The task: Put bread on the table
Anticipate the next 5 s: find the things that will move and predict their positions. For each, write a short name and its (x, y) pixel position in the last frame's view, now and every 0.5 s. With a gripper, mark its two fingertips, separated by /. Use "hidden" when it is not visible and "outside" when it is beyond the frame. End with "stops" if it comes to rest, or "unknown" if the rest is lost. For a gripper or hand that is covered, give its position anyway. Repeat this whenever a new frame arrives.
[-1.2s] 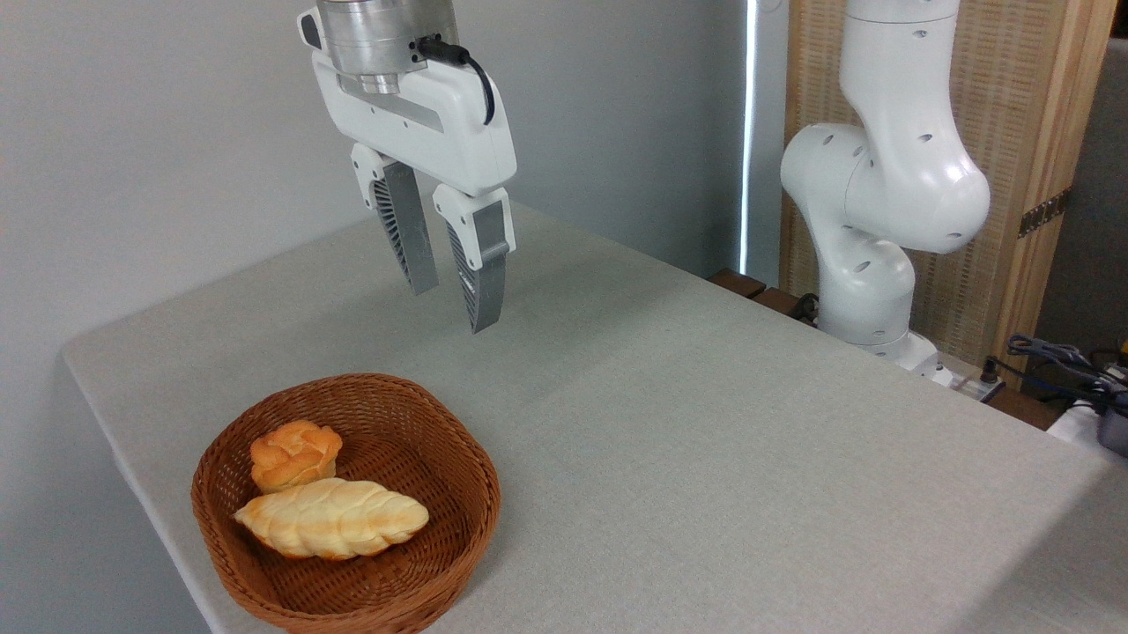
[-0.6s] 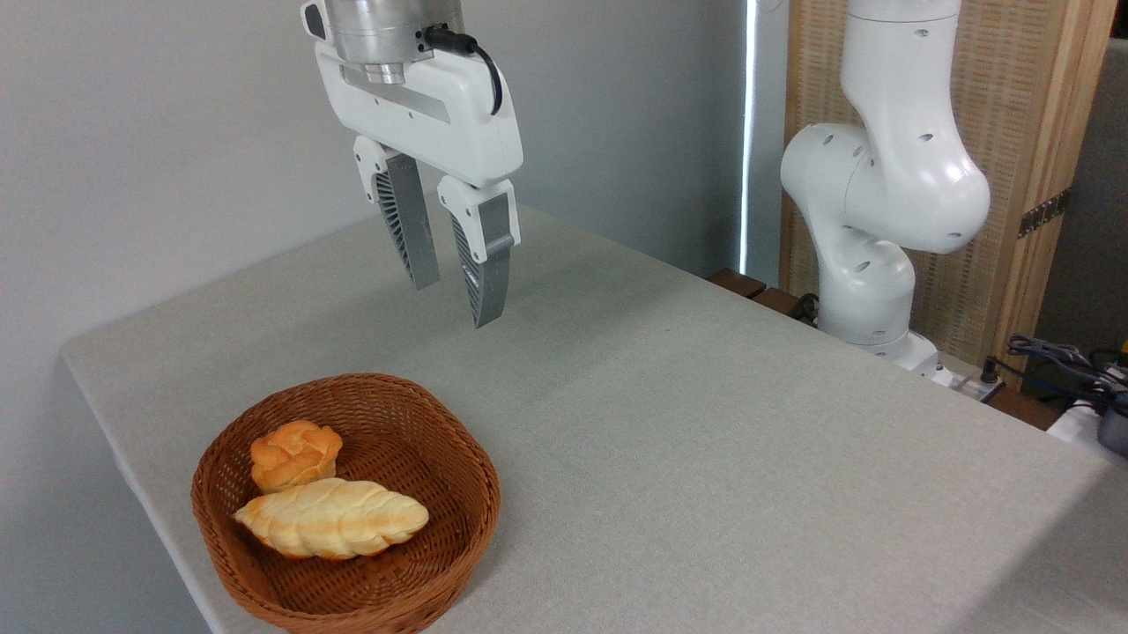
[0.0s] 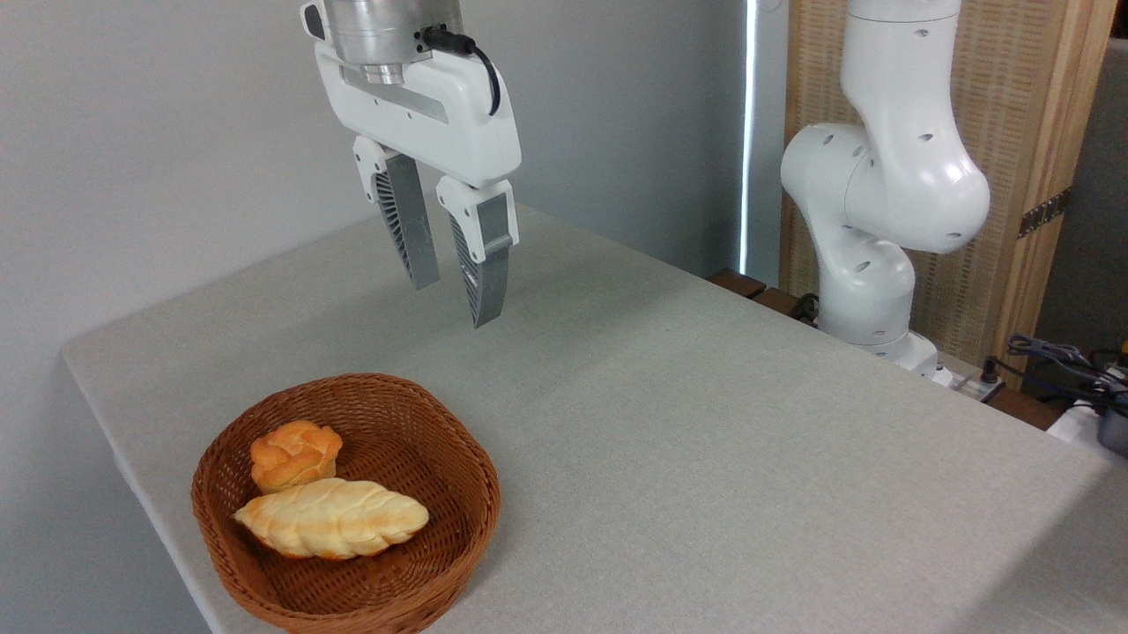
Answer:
round orange bread roll: (294, 456) (294, 456) (294, 457) (293, 458) (293, 446) (294, 426) (296, 406) (381, 375) (522, 336) (561, 375) (555, 379)
robot gripper: (426, 285)/(485, 322) (333, 296)/(383, 345) (310, 347)/(349, 397) (286, 397)/(315, 449) (278, 409)/(300, 454) (281, 395)/(298, 428) (284, 381)/(295, 402) (368, 355)/(378, 371) (506, 322)/(518, 336) (499, 317)/(525, 354) (449, 285)/(485, 324)

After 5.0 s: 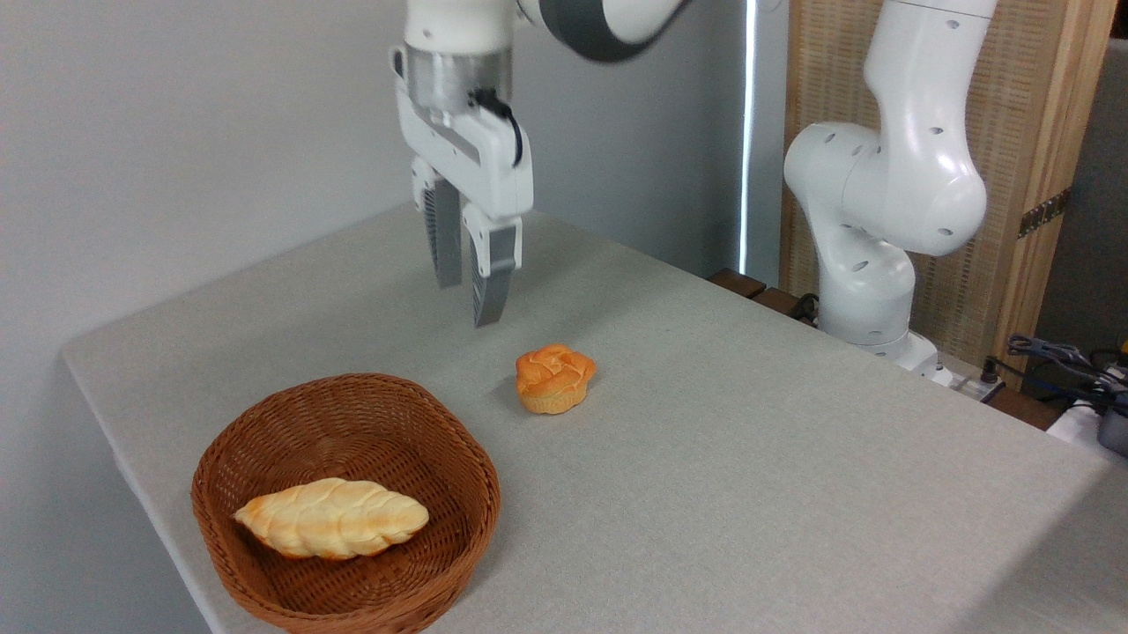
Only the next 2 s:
robot gripper: (449, 285)/(485, 324) (397, 283)/(450, 322) (384, 292)/(438, 331) (397, 289)/(452, 328) (409, 302)/(471, 336)

